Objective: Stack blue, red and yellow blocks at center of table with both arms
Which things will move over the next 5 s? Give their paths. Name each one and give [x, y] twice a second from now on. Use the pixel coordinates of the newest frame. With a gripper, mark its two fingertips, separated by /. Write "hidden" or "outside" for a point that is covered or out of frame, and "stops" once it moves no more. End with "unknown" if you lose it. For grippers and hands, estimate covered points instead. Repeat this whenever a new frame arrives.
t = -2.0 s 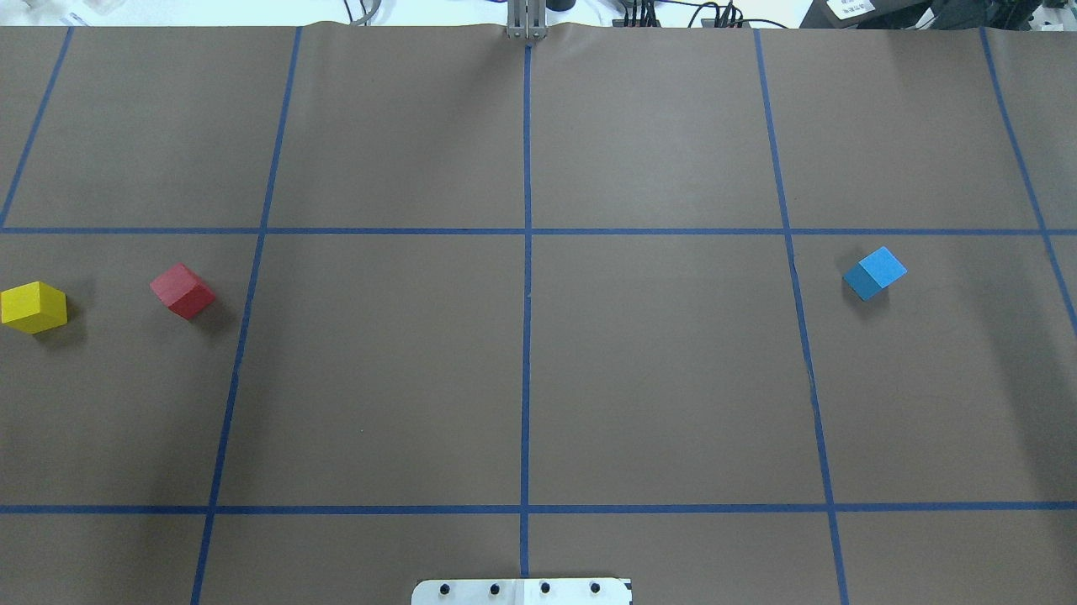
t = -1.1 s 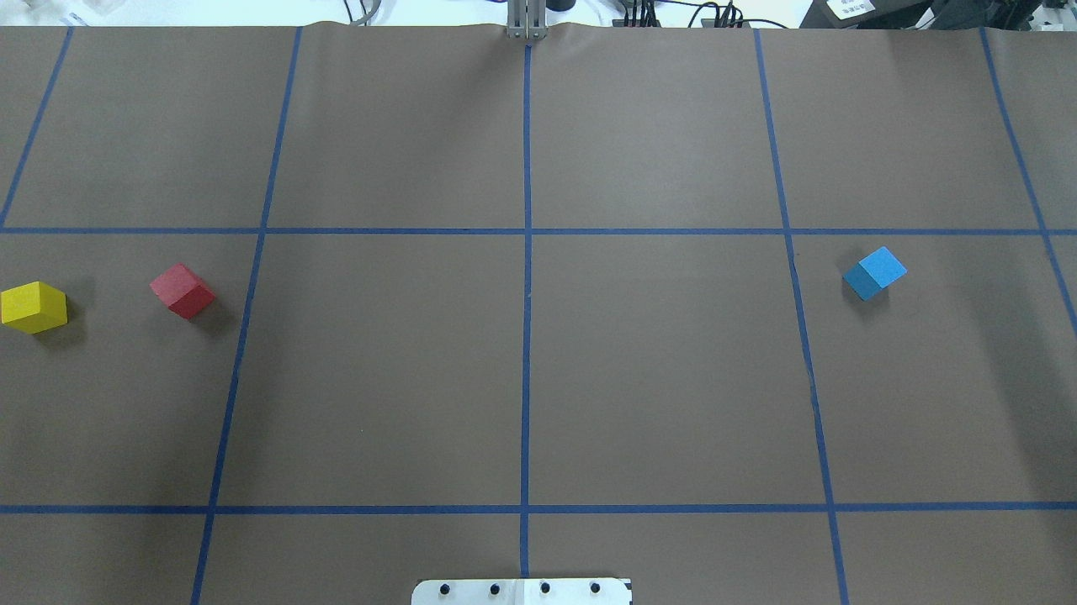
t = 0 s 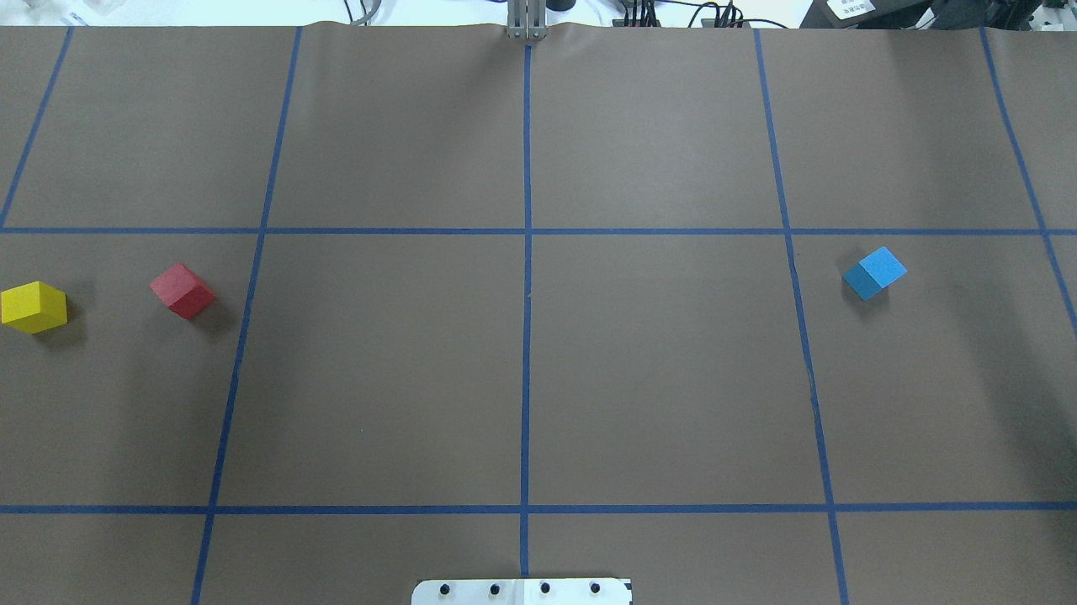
blue block: [875, 272] [875, 272] [875, 272] [874, 272] [854, 271] [806, 238] [709, 230] [598, 250] [540, 274] [532, 291] [532, 286]
robot's right gripper: outside [951, 265]/[995, 235] [891, 287]/[937, 260] [867, 302]/[911, 278] [837, 301]/[872, 281] [798, 265]/[825, 251] [696, 252]/[727, 244] [571, 272]/[607, 266] [517, 294]/[553, 289] [506, 303]/[557, 295] [492, 267]/[553, 259]

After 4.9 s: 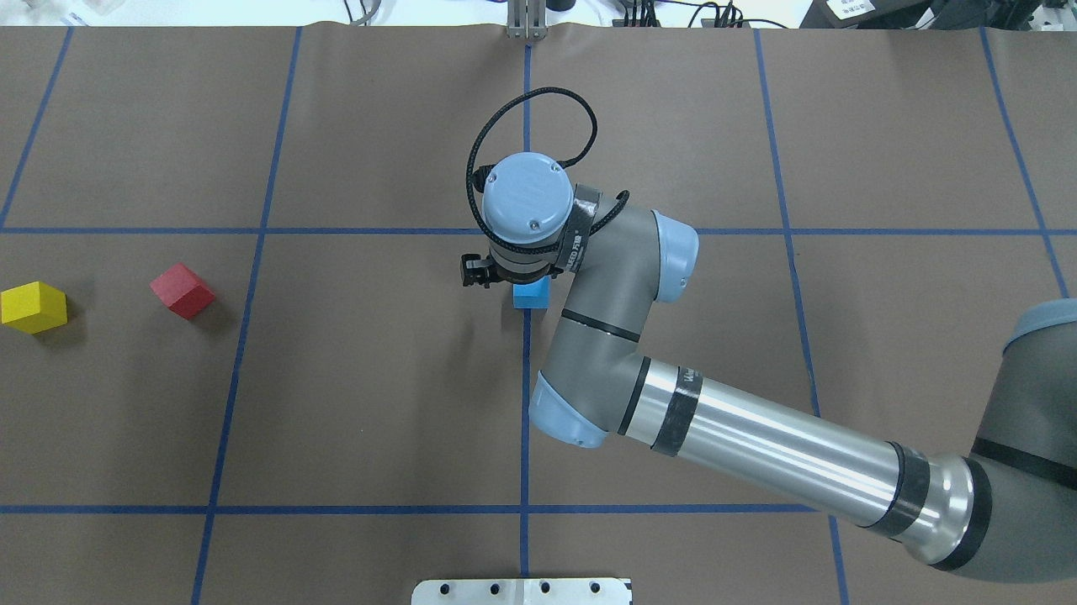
red block: [182, 291] [182, 291] [182, 291] [182, 291] [182, 291] [184, 291] [189, 289] [222, 279] [328, 256] [433, 234] [520, 255]
robot's left gripper: outside outside outside/[32, 171] [102, 208]/[154, 239] [143, 245]/[188, 280] [172, 261]/[213, 296] [181, 277]/[212, 303] [203, 261]/[229, 280] [287, 208]/[320, 216] [423, 226]/[460, 227] [508, 251]/[544, 249]
robot's right gripper: [490, 281]/[551, 272] [556, 190]/[619, 183] [713, 122]/[772, 108] [926, 100]/[981, 78] [1029, 122]/outside [1035, 125]/outside [1034, 124]/outside [1043, 140]/outside outside outside outside

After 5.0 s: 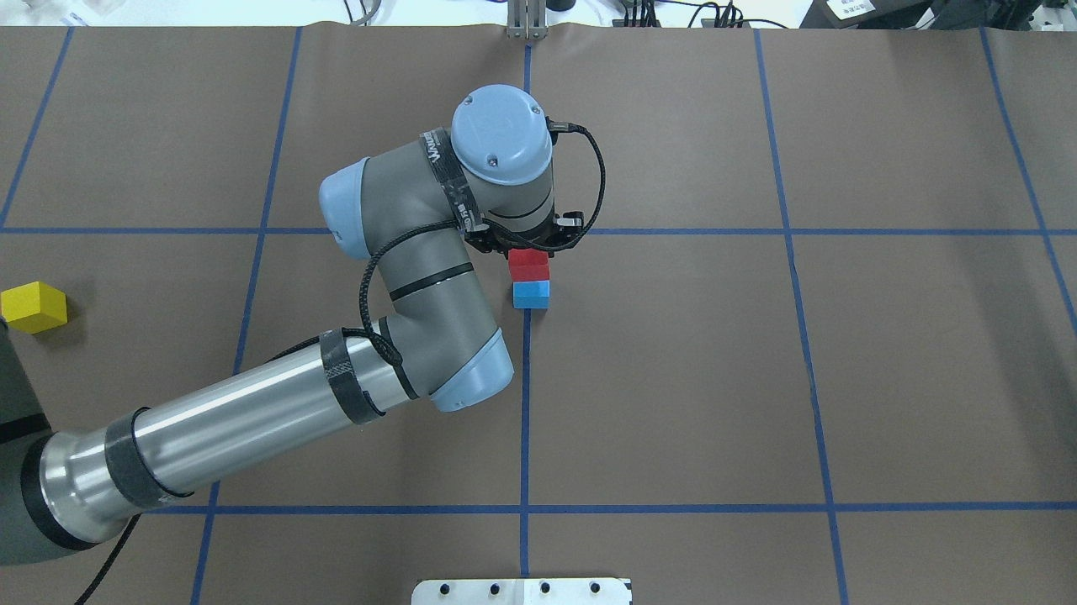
robot's left gripper: [509, 252]/[546, 251] [509, 259]/[545, 259] [510, 264]/[546, 264] [512, 268]/[548, 268] [510, 268]/[546, 269] [512, 268]/[548, 270] [502, 267]/[560, 270] [488, 250]/[554, 256] [312, 200]/[381, 221] [44, 162]/[106, 200] outside/[5, 261]

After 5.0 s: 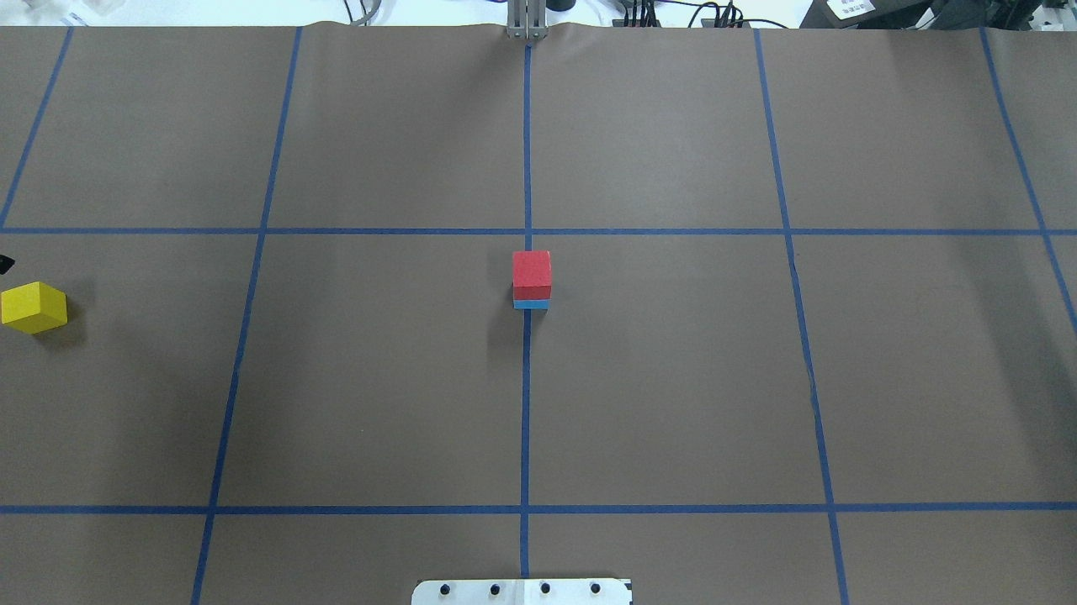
yellow block: [34, 306] [34, 306] [34, 306] [34, 306] [34, 305] [35, 304] [42, 295] [125, 225] [314, 213] [489, 230] [522, 235]
robot's left gripper: outside/[4, 264] outside/[17, 272] outside/[19, 268] outside/[26, 275] outside/[51, 295] [4, 316]/[64, 311] [30, 312]/[69, 311] [93, 242]/[136, 244] [293, 226]/[335, 228] [466, 246]/[508, 247] [503, 251]/[544, 253]

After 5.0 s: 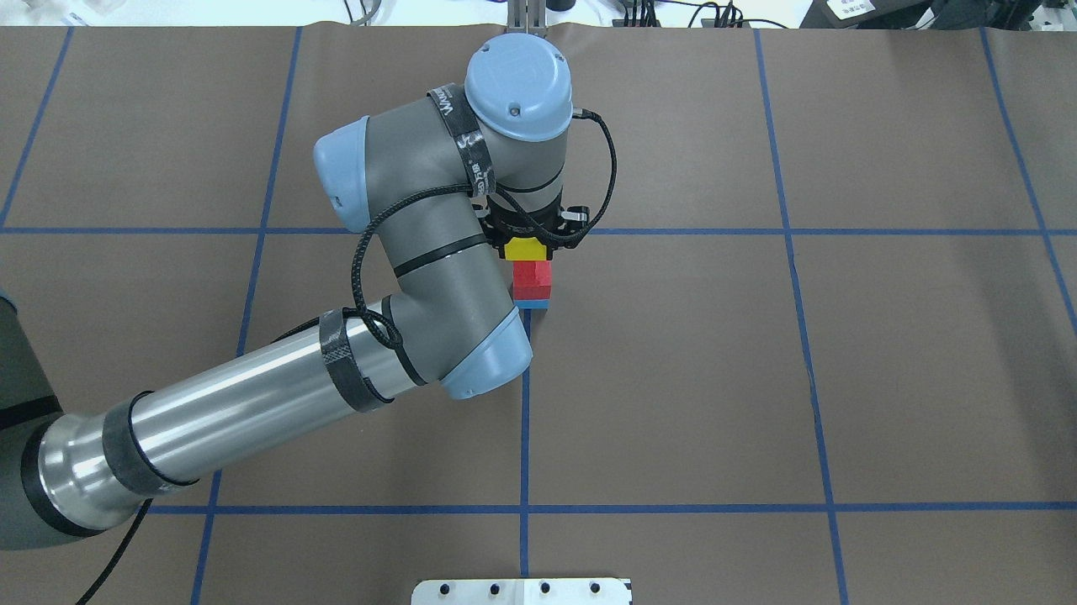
yellow block: [525, 235] [528, 242] [530, 249] [533, 256] stops
robot's left gripper: [504, 252]/[544, 253] [505, 256]/[544, 257] [509, 267]/[548, 267] [512, 275]/[552, 275] [511, 278]/[551, 278] [508, 277]/[555, 277] [501, 272]/[569, 273] [460, 231]/[534, 234] [224, 156]/[299, 177] outside outside

